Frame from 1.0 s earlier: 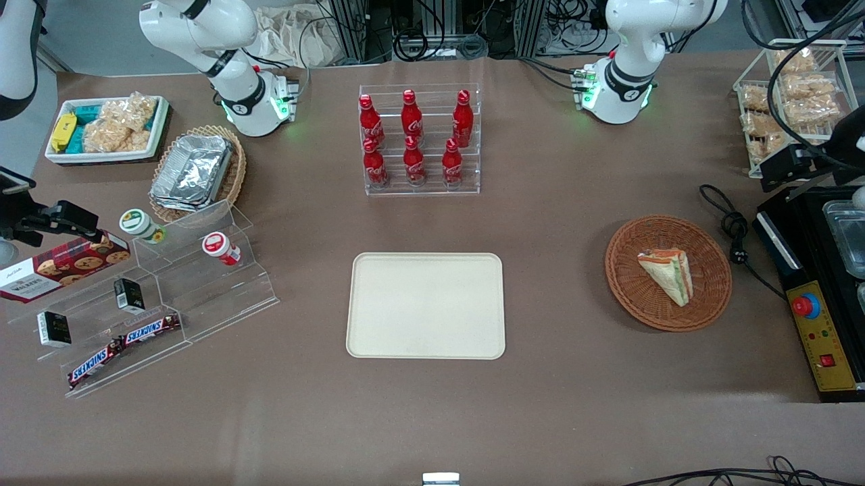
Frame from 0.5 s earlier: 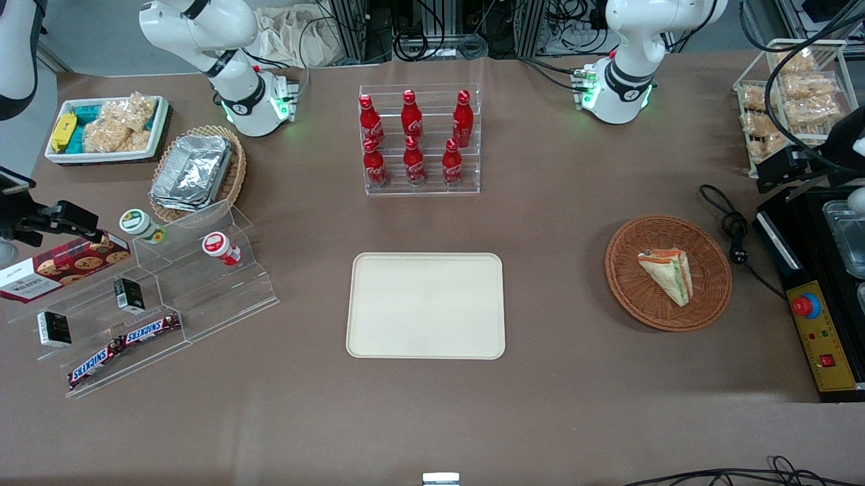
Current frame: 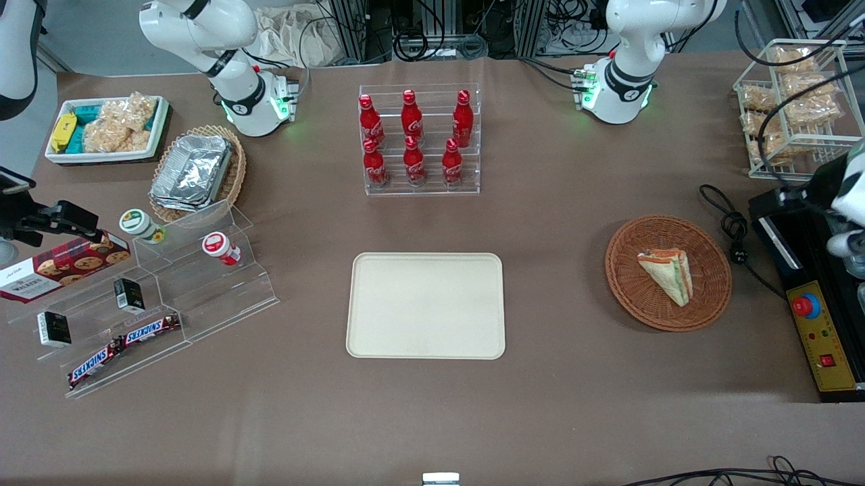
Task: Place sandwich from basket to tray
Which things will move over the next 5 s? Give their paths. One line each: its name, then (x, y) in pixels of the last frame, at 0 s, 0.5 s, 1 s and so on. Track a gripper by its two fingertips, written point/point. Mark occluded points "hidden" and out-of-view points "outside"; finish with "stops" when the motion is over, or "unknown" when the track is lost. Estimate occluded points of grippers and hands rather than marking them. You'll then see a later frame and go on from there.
wrapped triangular sandwich: (669, 274) (669, 274) (669, 274) (669, 274) (669, 274) (669, 274) (669, 273) (670, 270) (688, 252) (699, 249) (573, 278)
gripper: (753, 222)/(809, 214) (697, 255)/(738, 243) (672, 283)/(703, 264) (664, 289)/(691, 268) (670, 290)/(695, 268) (673, 294)/(699, 272) (667, 286)/(692, 265) (674, 276)/(683, 269) (696, 258)/(702, 254) (709, 250)/(716, 247) (575, 280)/(582, 279)

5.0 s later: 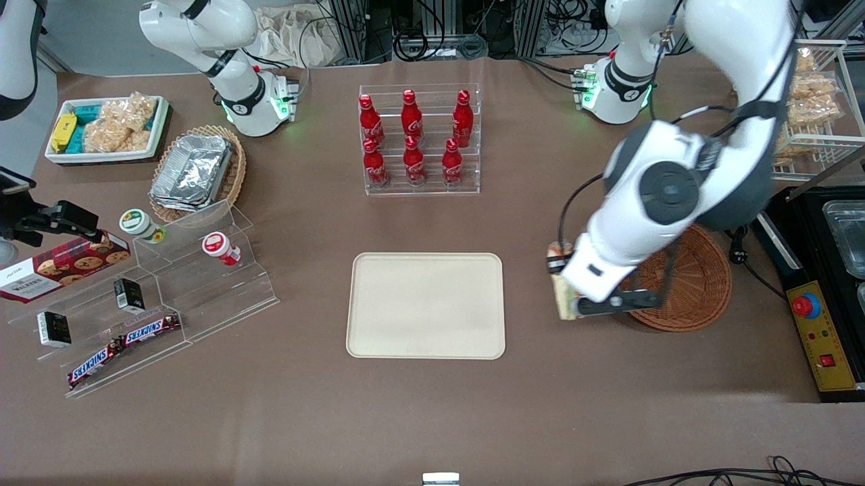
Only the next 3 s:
wrapped triangular sandwich: (565, 279) hidden hidden hidden hidden (487, 294) (487, 294)
gripper: (568, 282)/(575, 281) (518, 287)/(524, 287) (497, 292)/(502, 292) (483, 291)/(488, 292) (474, 296)/(500, 295) (524, 295)/(568, 289) (649, 251)/(706, 249)

